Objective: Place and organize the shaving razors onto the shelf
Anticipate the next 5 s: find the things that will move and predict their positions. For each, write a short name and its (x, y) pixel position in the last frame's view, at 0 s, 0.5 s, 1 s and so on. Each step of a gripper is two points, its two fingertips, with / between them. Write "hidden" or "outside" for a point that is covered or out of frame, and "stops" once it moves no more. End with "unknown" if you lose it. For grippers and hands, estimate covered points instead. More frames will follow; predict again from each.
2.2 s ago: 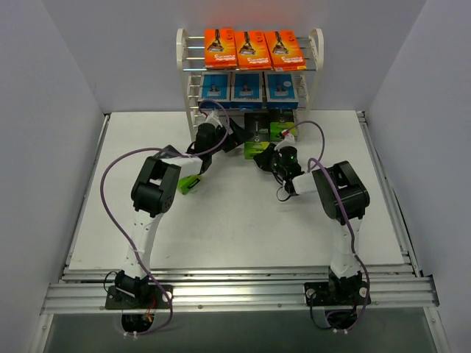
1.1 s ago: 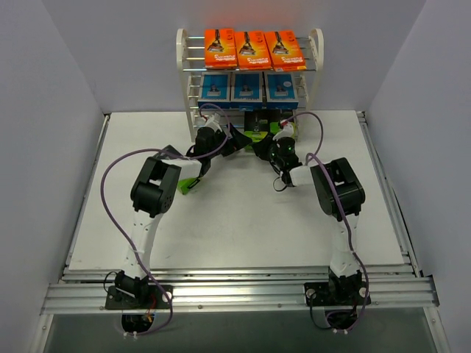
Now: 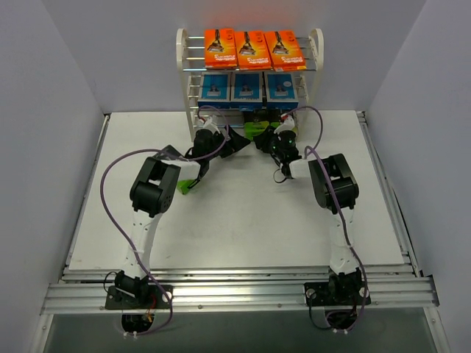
black and green razor box: (177, 170) (177, 170) (177, 170) (177, 170) (177, 170) (177, 170) (177, 170) (177, 170) (177, 171) (177, 176) (182, 180)
robot's left gripper: (237, 146)/(250, 141) (237, 145)/(249, 139) (236, 145)/(248, 139) (222, 141)/(239, 135) (172, 143)/(193, 135) (162, 157)/(183, 151) stops
robot's right gripper: (255, 137)/(259, 137) (252, 136)/(258, 137) (250, 135)/(256, 137) (253, 150)/(265, 152) (252, 180)/(270, 183) (207, 184)/(219, 191) (191, 180)/(203, 189) (186, 176)/(194, 184) (190, 181)/(192, 184) (193, 182)/(194, 183) (200, 186)/(200, 186)

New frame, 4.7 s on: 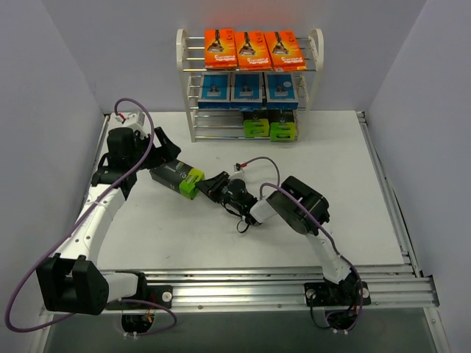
black and green razor box: (177, 178) (186, 182) (199, 185) (214, 190) (213, 192) (212, 193) (211, 195) (210, 200) stops
robot's left gripper: (159, 156)/(180, 149) (159, 155)/(179, 149) (166, 156)/(185, 149) (189, 201)/(197, 186) (204, 217)/(207, 198) (210, 226)/(214, 207) (213, 223)/(217, 205) (205, 217)/(208, 199) (201, 219)/(203, 206) (194, 219)/(199, 209) (191, 214)/(198, 208)
robot's right gripper: (196, 184)/(197, 184) (205, 188)/(205, 189) (217, 187)/(218, 187) (231, 195)/(231, 195) (228, 199)/(229, 199) (223, 203)/(223, 203) (222, 207)/(222, 207) (215, 213)/(215, 213) (210, 217)/(212, 217) (211, 220)/(222, 223) (212, 224)/(224, 229)

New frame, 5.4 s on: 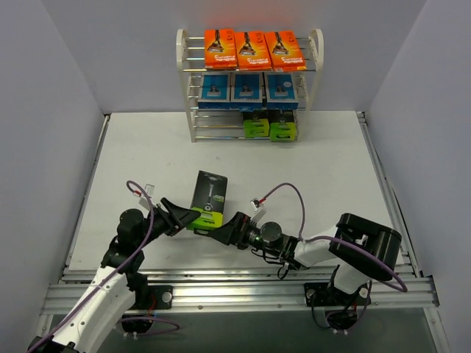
black and green razor box: (208, 201) (213, 207) (214, 208) (213, 209) (213, 210) (216, 210) (218, 214) (220, 218) (217, 212) (214, 207) (212, 203)
robot's left gripper: (194, 217)/(200, 212) (199, 222)/(202, 218) (199, 222)/(201, 219) (200, 225)/(201, 223) (200, 225)/(201, 222) (200, 226)/(200, 223) (200, 230)/(203, 229) (200, 235)/(205, 231) (202, 238)/(205, 232) (203, 235)/(205, 229) (202, 234)/(203, 226)
robot's right gripper: (210, 232)/(221, 235) (210, 227)/(219, 229) (213, 222)/(220, 223) (213, 224)/(218, 225) (214, 223)/(218, 224) (216, 222)/(220, 224) (224, 219)/(228, 221) (224, 222)/(228, 223) (223, 218)/(227, 220) (216, 210)/(220, 212) (215, 208)/(219, 211)

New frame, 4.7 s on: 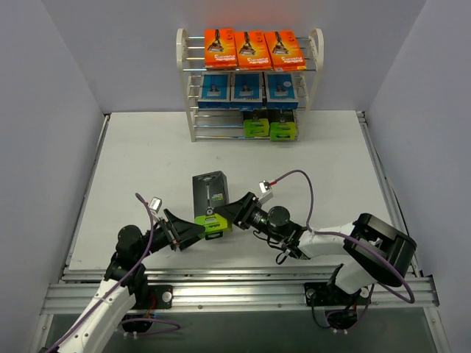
black and green razor box: (212, 204) (211, 202) (212, 202) (213, 204) (213, 205) (212, 205) (206, 202) (206, 203) (207, 208) (210, 198) (216, 173)
robot's left gripper: (203, 235)/(204, 227) (202, 232)/(201, 223) (202, 233)/(202, 222) (202, 234)/(203, 224) (201, 236)/(204, 228) (201, 237)/(204, 227) (202, 234)/(203, 224) (200, 230)/(200, 223) (199, 234)/(199, 226) (197, 235)/(199, 226) (201, 210)/(206, 201)
robot's right gripper: (215, 209)/(219, 212) (216, 206)/(219, 209) (216, 207)/(219, 210) (216, 207)/(220, 210) (216, 210)/(220, 213) (215, 210)/(219, 213) (209, 206)/(213, 209) (210, 207)/(214, 210) (217, 212)/(224, 217) (235, 205)/(243, 213) (272, 183)/(276, 187)

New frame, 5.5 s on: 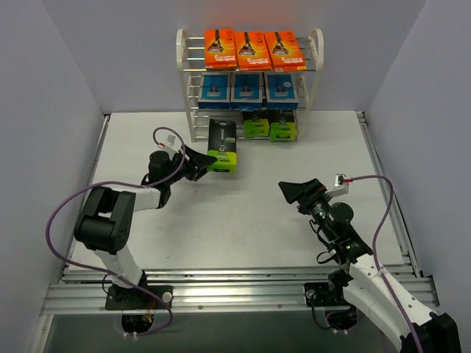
black and green razor box: (222, 146) (227, 132) (228, 126) (227, 123) (227, 120) (227, 118) (226, 119) (225, 122) (226, 125) (222, 129) (222, 129)
robot's left gripper: (212, 166)/(216, 158) (218, 149)/(222, 141) (218, 140)/(222, 131) (218, 139)/(222, 131) (218, 133)/(222, 126) (218, 134)/(222, 125) (215, 136)/(222, 122) (215, 137)/(222, 124) (212, 136)/(221, 122) (206, 145)/(218, 133) (199, 142)/(215, 135)

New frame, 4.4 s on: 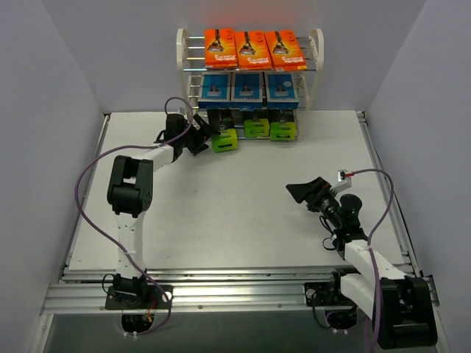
black and green razor box: (222, 129) (222, 129) (223, 129) (223, 129) (223, 129) (224, 129) (224, 126) (224, 123) (224, 119) stops
robot's left gripper: (208, 145)/(219, 132) (200, 138)/(215, 129) (201, 150)/(220, 148) (198, 142)/(219, 143) (199, 145)/(219, 146) (211, 143)/(222, 146) (211, 141)/(220, 144) (211, 136)/(220, 138) (209, 130)/(218, 131) (209, 128)/(219, 129) (204, 137)/(219, 138)
robot's right gripper: (289, 185)/(300, 191) (288, 187)/(300, 193) (287, 189)/(299, 196) (287, 190)/(299, 197) stops

